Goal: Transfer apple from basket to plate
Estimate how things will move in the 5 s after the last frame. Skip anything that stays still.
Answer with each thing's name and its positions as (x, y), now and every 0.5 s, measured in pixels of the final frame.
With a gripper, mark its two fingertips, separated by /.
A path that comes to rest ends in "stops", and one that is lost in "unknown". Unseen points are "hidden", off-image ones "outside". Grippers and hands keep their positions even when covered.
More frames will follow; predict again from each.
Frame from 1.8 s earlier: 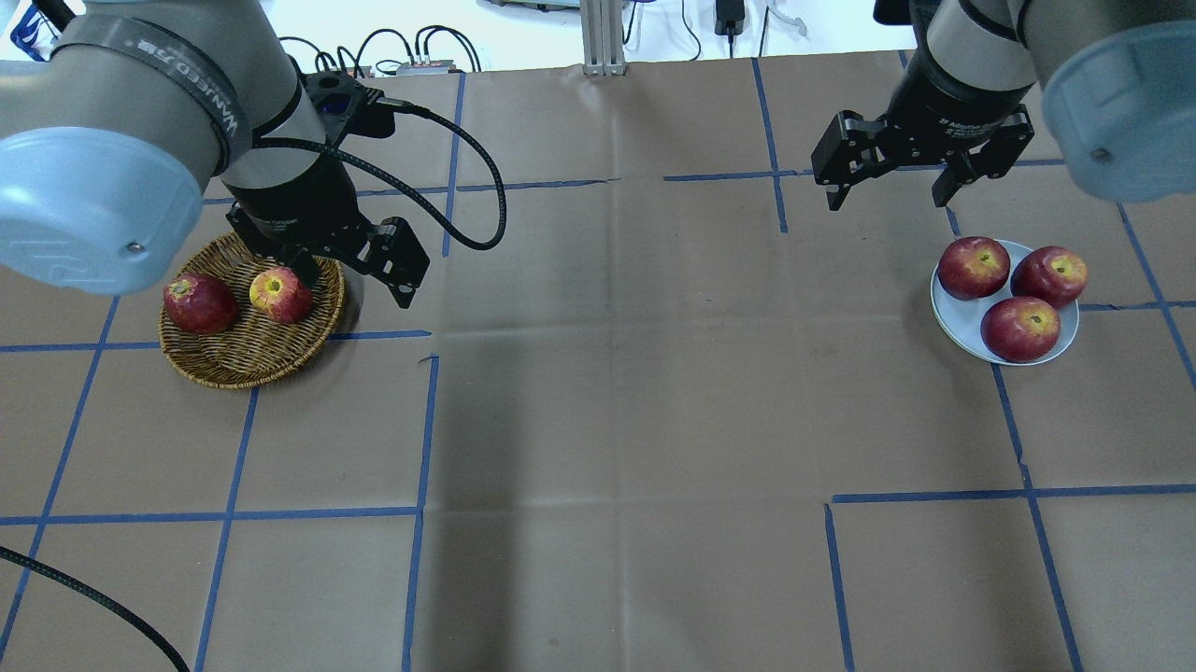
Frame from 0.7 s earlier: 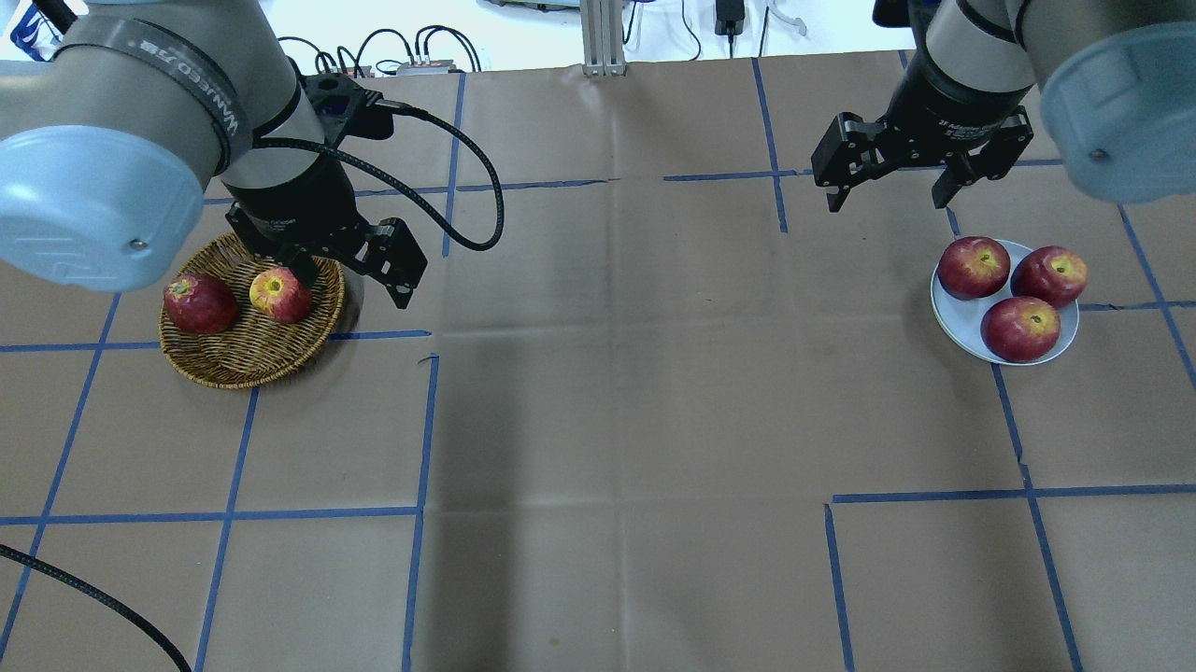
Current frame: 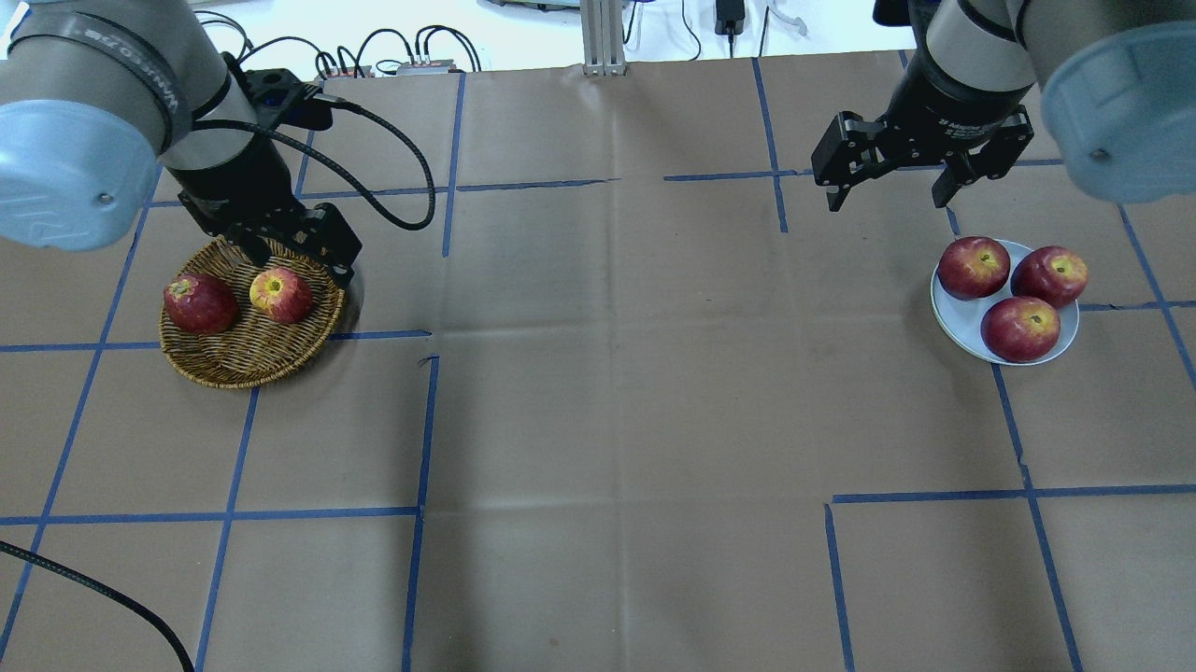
red-yellow apple: (280, 295) (280, 295) (280, 295) (280, 295) (279, 296) (275, 258) (449, 242) (553, 267) (607, 293) (613, 308) (617, 306)
robot's left gripper: (264, 260)/(339, 279) (244, 241)/(305, 261) (234, 259)/(288, 278) (248, 285)/(300, 301) (261, 302)/(306, 315) (267, 269)/(300, 278) (428, 245)/(468, 249) (565, 284)/(603, 286) (592, 305)/(626, 308) (593, 320)/(627, 323) (585, 313)/(633, 316)

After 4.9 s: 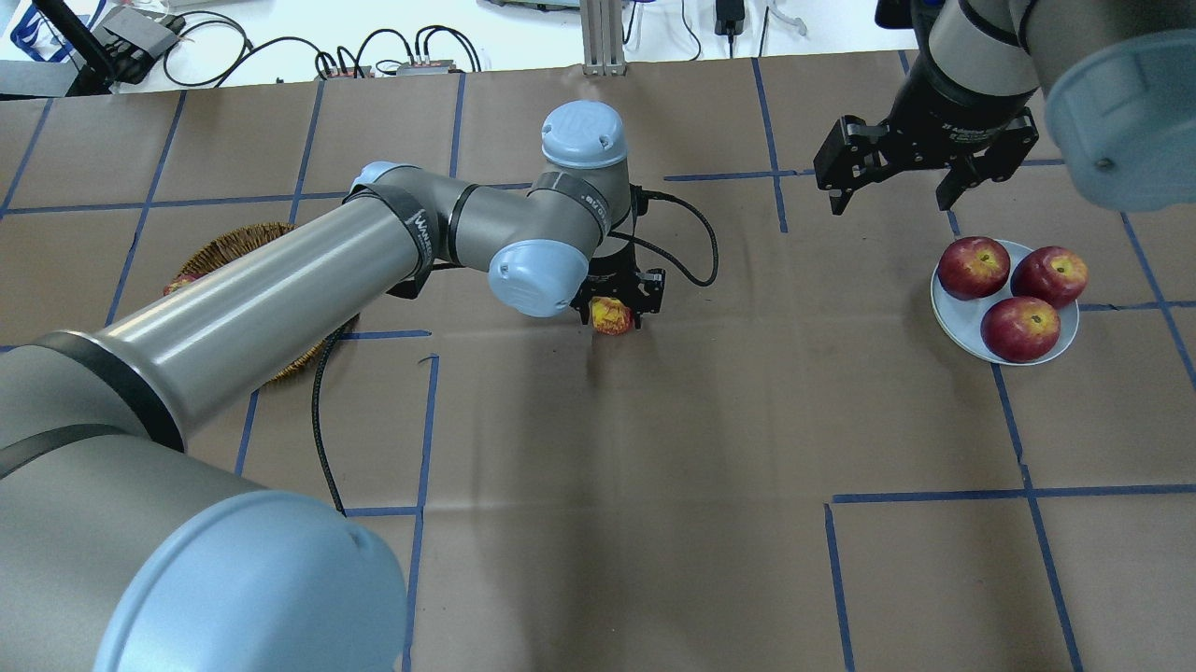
red-yellow apple: (617, 306) (617, 306) (617, 306) (617, 306) (617, 306) (617, 306) (617, 306) (621, 296) (660, 252) (812, 226) (934, 233)
robot's left gripper: (587, 317)/(632, 320) (538, 273)/(607, 275) (440, 254)/(519, 255) (392, 247)/(477, 247) (346, 235)/(434, 233) (317, 223)/(409, 223) (311, 225)/(404, 225) stops
robot's right gripper: (839, 205)/(936, 202) (837, 202)/(934, 199) (810, 186)/(904, 183) (679, 196)/(761, 197) (617, 228)/(689, 228) (582, 269)/(648, 267) (588, 308)/(651, 306) (600, 309)/(641, 308) (633, 259)/(673, 260) (779, 229)/(823, 226) (944, 237)/(988, 231)

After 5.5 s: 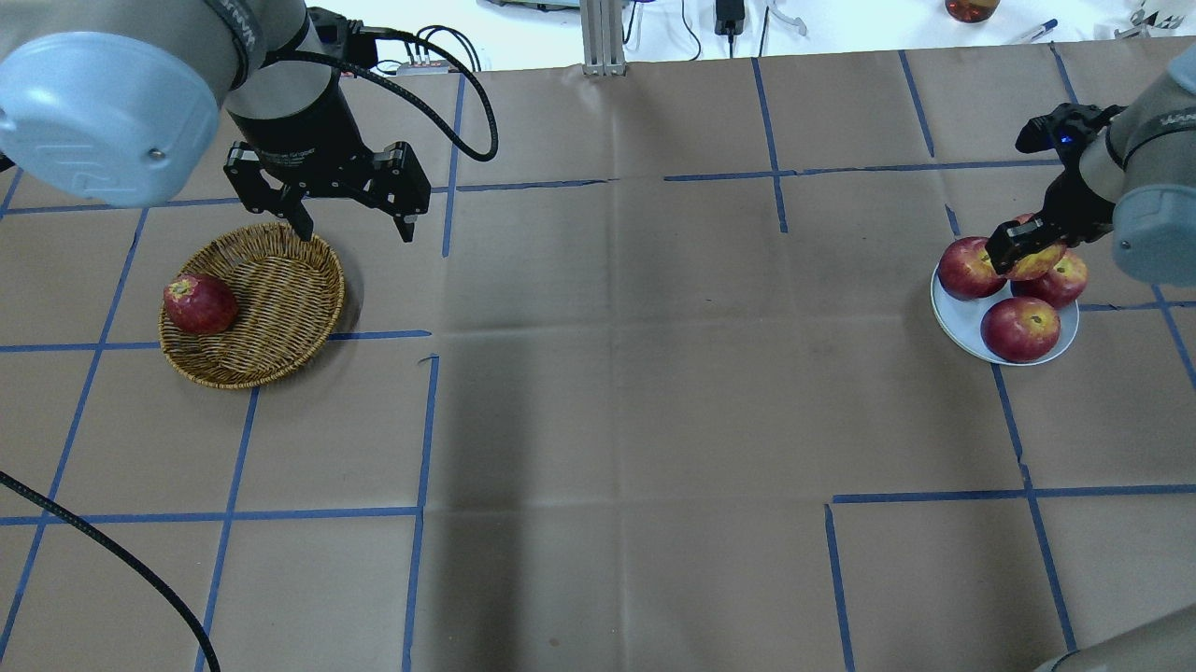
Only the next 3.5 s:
robot's right gripper: (1000, 263)/(1040, 254) (1009, 274)/(1048, 266) (1006, 274)/(1060, 263) (1003, 245)/(1074, 228) (948, 211)/(1030, 196) (879, 234)/(971, 224) (837, 233)/(933, 224) (844, 222)/(942, 212)

